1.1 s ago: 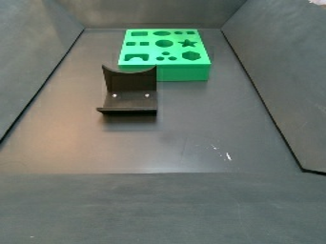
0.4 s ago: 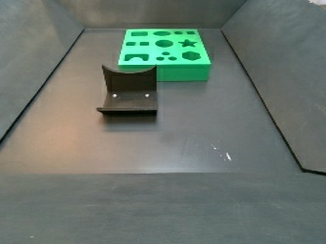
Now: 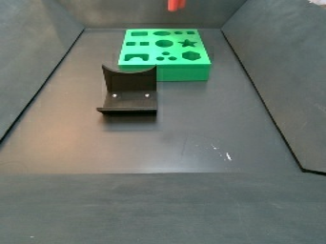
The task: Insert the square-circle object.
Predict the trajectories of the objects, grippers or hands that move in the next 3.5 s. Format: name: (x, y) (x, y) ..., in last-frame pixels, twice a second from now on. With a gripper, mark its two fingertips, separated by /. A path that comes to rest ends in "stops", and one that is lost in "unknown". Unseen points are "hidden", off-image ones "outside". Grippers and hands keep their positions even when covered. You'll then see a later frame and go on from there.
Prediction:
red square-circle peg: (176, 1) (177, 8) (178, 10) (187, 13) (190, 15) (186, 16) (188, 18) (190, 20)
robot gripper: outside (185, 1)/(180, 0) (186, 5)/(183, 3) (195, 10)/(191, 7) (197, 13)/(194, 10) (193, 14)/(191, 11) (195, 18)/(193, 15) (197, 22)/(195, 18)

